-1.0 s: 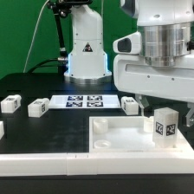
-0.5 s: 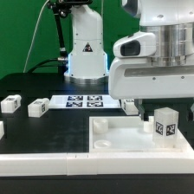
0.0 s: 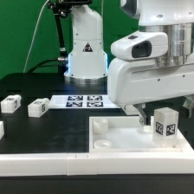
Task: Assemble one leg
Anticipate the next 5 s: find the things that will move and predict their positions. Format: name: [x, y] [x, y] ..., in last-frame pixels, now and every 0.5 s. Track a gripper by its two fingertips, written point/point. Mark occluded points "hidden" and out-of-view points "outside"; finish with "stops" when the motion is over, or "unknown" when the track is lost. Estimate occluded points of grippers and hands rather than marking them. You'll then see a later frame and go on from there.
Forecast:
white table leg with markers: [166, 128] [165, 128] [164, 128] [165, 128] [165, 128] [166, 128] [166, 128] [166, 128] [164, 128] [163, 128] [160, 128]
white square tabletop: [135, 137] [135, 137] [135, 137] [135, 137] [135, 137] [135, 137] [135, 137] [135, 137] [134, 137] [133, 137] [130, 136]
gripper: [149, 124]/[181, 118] [156, 123]/[173, 119] [156, 122]/[172, 120] [159, 120]/[174, 123] [160, 119]/[172, 124] [153, 117]/[180, 126] [149, 120]/[186, 122] [147, 123]/[183, 119] [155, 124]/[174, 121] [155, 123]/[171, 121] [155, 122]/[172, 123]

